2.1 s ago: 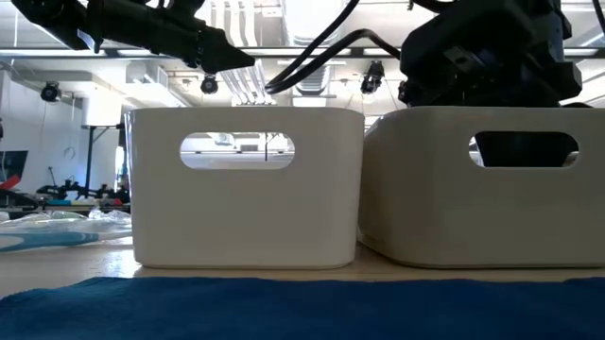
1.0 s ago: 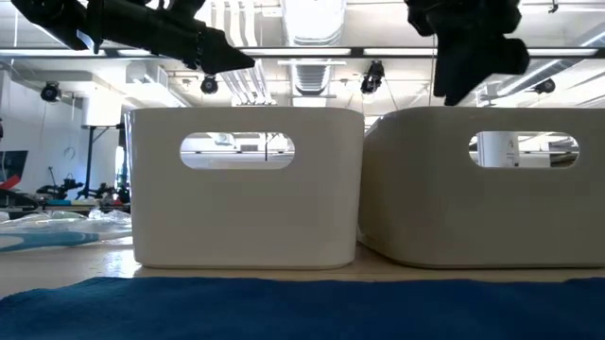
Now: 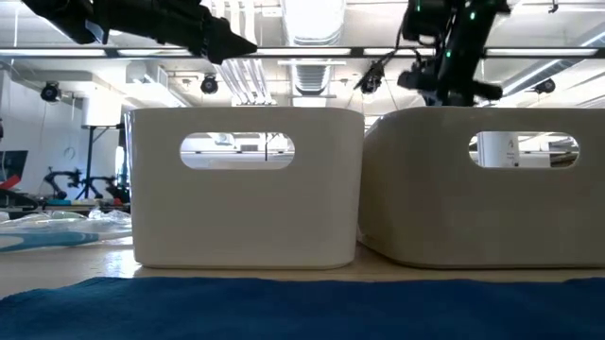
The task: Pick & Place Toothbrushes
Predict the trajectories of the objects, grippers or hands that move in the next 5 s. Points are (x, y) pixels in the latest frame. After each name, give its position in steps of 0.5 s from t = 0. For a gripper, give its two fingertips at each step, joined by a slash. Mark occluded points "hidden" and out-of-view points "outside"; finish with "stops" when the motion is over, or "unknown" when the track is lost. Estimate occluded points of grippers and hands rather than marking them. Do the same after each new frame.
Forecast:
robot's right gripper: (430, 134)/(439, 135) (428, 159)/(443, 161) (427, 196)/(443, 198) (433, 214)/(448, 215) (438, 223)/(449, 224) (443, 216)/(444, 216) (430, 187)/(430, 187) (416, 143)/(417, 144) (404, 131)/(404, 132) (396, 150)/(397, 151) (397, 165)/(398, 165)

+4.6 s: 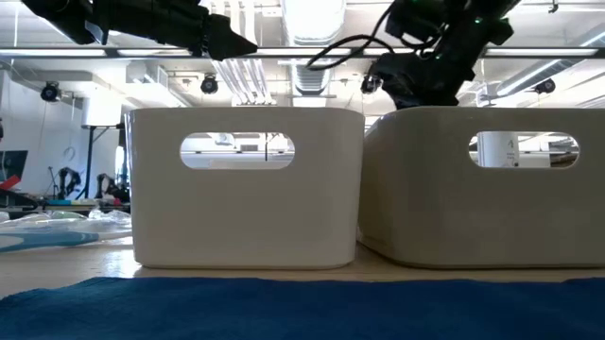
robot's left gripper: (246, 42)/(256, 47) (245, 43)/(256, 48) (245, 44)/(256, 48) (245, 45)/(256, 49) (246, 45)/(256, 50) (246, 46)/(256, 51) (233, 65)/(245, 72) (233, 77)/(245, 83) (226, 104)/(229, 113) (212, 141)/(212, 148) (192, 162)/(187, 168)
robot's right gripper: (392, 154)/(393, 155) (398, 169)/(399, 169) (400, 182)/(401, 183) (396, 196)/(397, 196) (391, 194)/(400, 197) (368, 159)/(381, 166) (396, 123)/(401, 125) (443, 120)/(443, 120) (454, 89)/(454, 89) (457, 90)/(457, 90) (462, 91)/(462, 91)

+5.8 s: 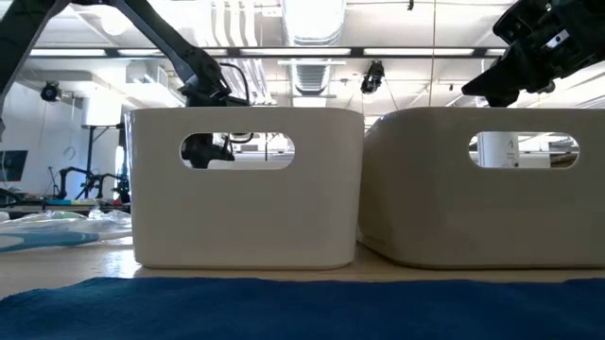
wrapped white-green toothbrush: hidden hidden hidden hidden hidden hidden (255, 75) (273, 71) (288, 95) (281, 129) (273, 155)
robot's left gripper: (188, 189)/(169, 189) (183, 207)/(164, 207) (181, 215)/(166, 215) (176, 215)/(173, 215) (169, 200)/(167, 200) (177, 155)/(177, 157) (231, 110)/(233, 109) (265, 86)/(267, 84) (271, 117)/(273, 116) (268, 142)/(270, 141) (255, 166)/(257, 166)

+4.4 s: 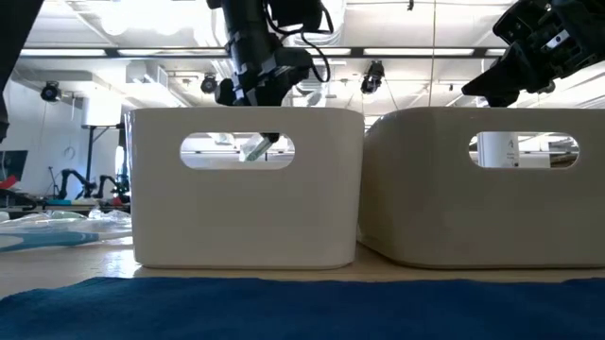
wrapped white-green toothbrush: (283, 124) (274, 149) (268, 170) hidden hidden hidden hidden hidden hidden hidden hidden
robot's left gripper: (268, 140)/(270, 140) (258, 162)/(260, 162) (252, 180)/(254, 180) (255, 202)/(257, 202) (256, 211)/(260, 211) (260, 200)/(270, 199) (241, 184)/(250, 182) (224, 144)/(231, 142) (220, 105)/(226, 101) (209, 61)/(215, 55) (190, 55)/(200, 54)

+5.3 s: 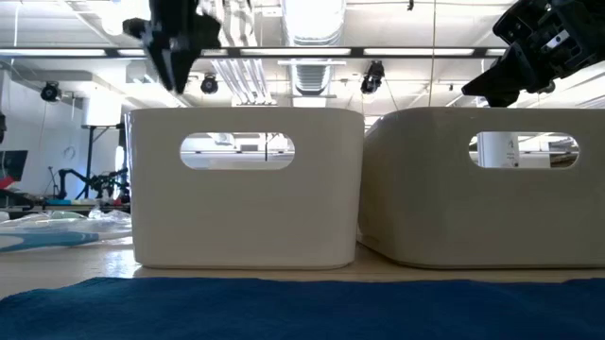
robot's left gripper: (168, 89)/(177, 93) (134, 127)/(142, 131) (160, 148)/(155, 149) (160, 176)/(149, 177) (169, 192)/(159, 194) (168, 185)/(172, 190) (200, 190)/(213, 188) (206, 189)/(219, 185) (206, 189)/(218, 185) (193, 191)/(205, 187) (193, 189)/(203, 185)

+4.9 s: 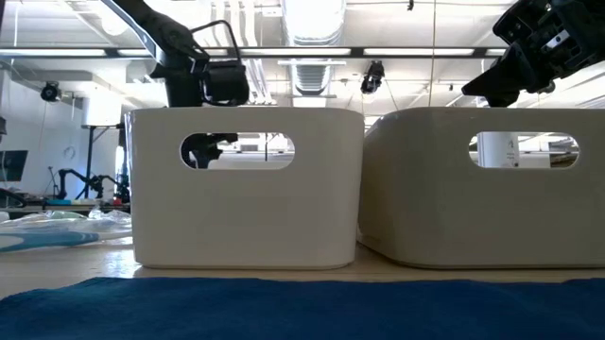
wrapped greyish toothbrush: hidden hidden hidden hidden hidden hidden hidden (230, 146) (253, 98) (287, 67) (287, 35)
robot's left gripper: (193, 187)/(204, 183) (173, 195)/(182, 191) (153, 199)/(163, 198) (152, 204)/(162, 203) (154, 217)/(165, 214) (159, 217)/(162, 217) (197, 189)/(198, 188) (223, 149)/(225, 148) (238, 101)/(240, 101) (268, 75)/(270, 76) (282, 38)/(283, 39)

